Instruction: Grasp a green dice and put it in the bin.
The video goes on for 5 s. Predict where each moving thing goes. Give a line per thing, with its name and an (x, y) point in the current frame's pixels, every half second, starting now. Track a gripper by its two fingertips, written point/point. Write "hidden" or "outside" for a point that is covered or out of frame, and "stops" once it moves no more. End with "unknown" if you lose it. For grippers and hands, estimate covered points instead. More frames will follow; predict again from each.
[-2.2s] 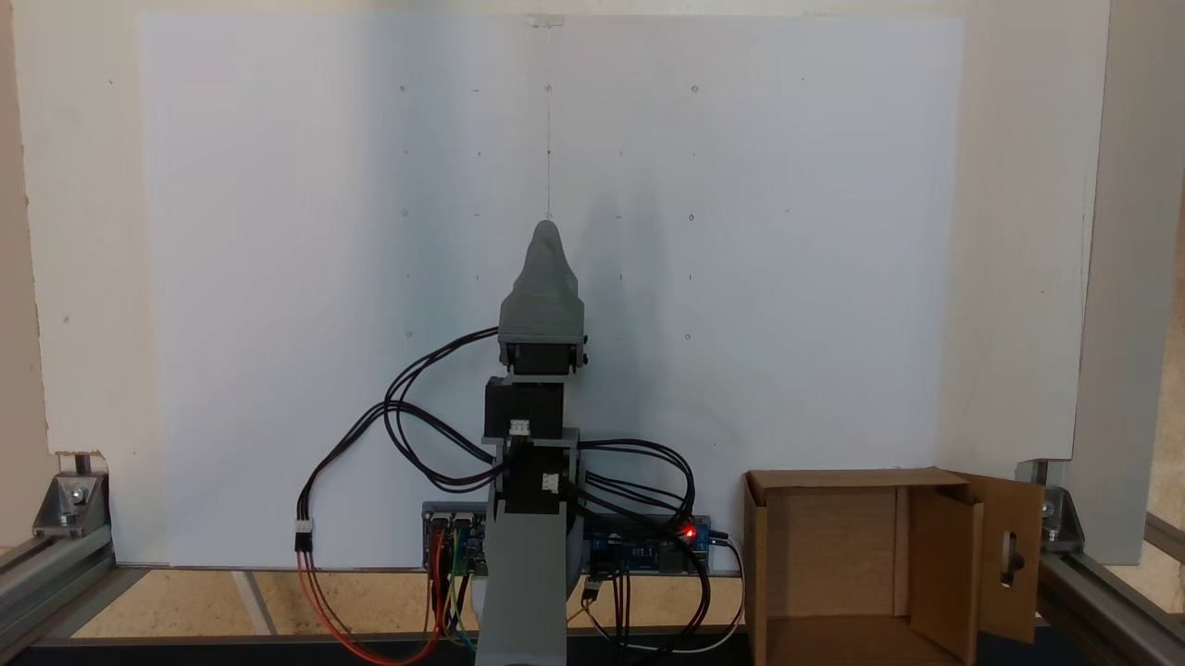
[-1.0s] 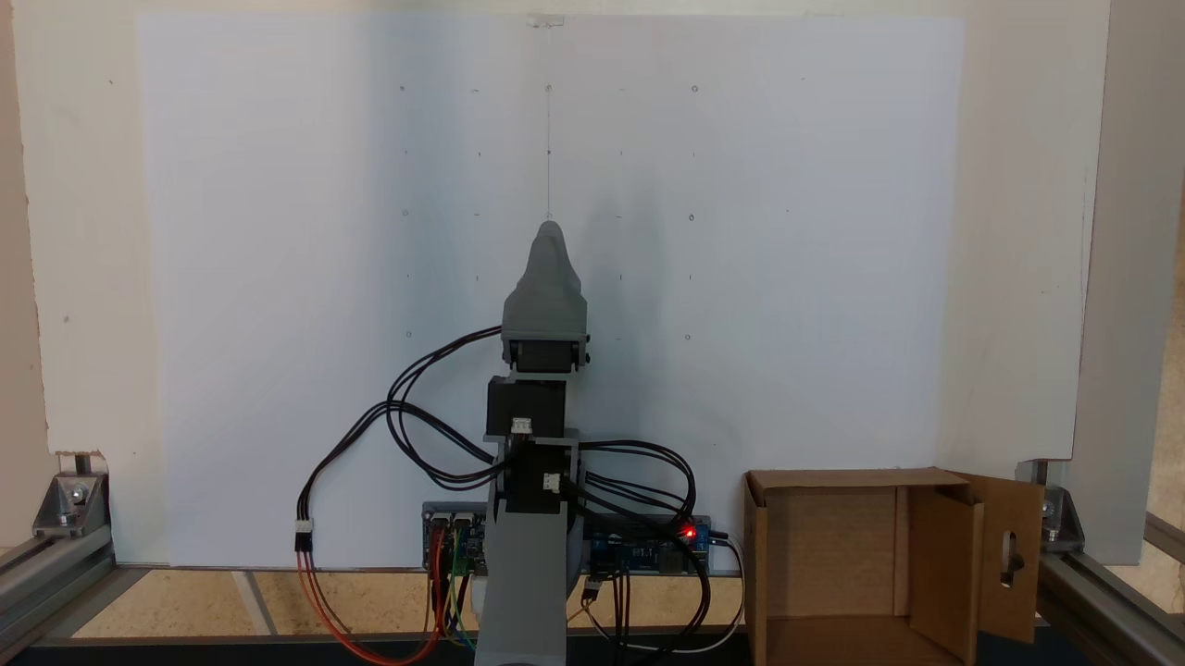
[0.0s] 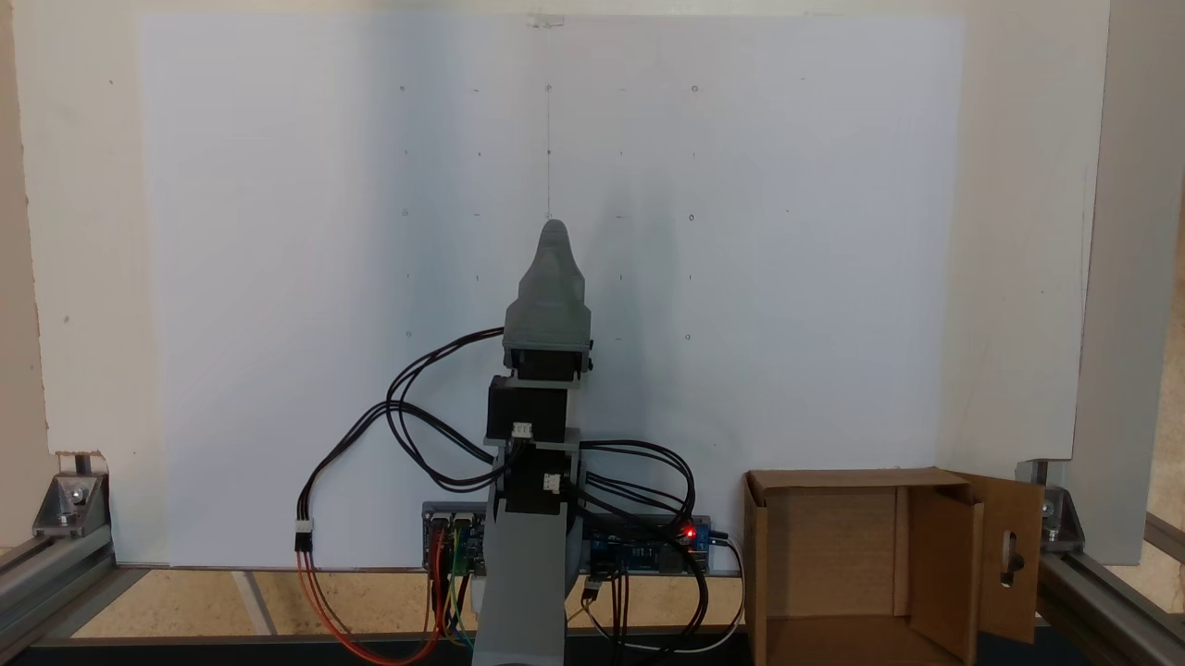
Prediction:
gripper: (543, 262)/(547, 246) (543, 262)/(548, 246) (558, 197)/(559, 210) (546, 178)/(547, 230) (535, 293)/(536, 363) (540, 333)/(539, 405) (542, 303)/(542, 371) stops

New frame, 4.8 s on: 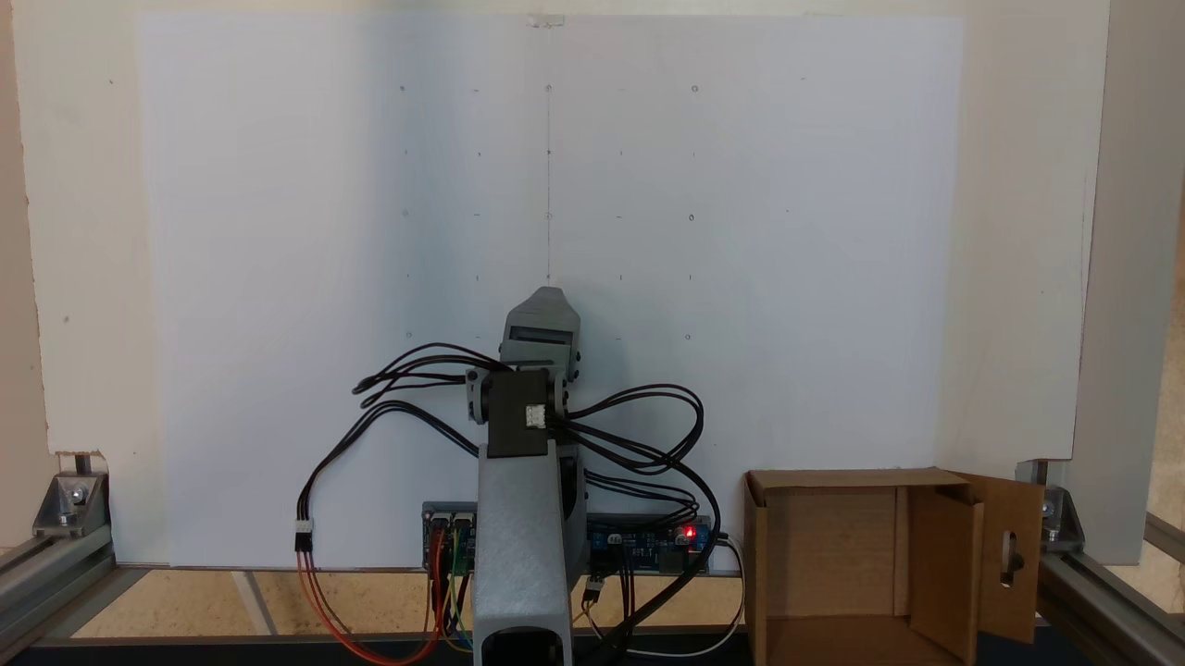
green dice: hidden hidden hidden hidden hidden hidden (863, 557) (853, 575) (843, 594) stops
gripper: (546, 297)/(540, 363) (543, 300)/(539, 359) (543, 308)/(540, 356) (540, 295)/(537, 329) (637, 282)/(618, 317) (870, 471)/(828, 481) (946, 549)/(881, 552) (1106, 456)/(992, 455) (618, 168)/(608, 231) (543, 190)/(551, 240) (540, 198)/(551, 219)

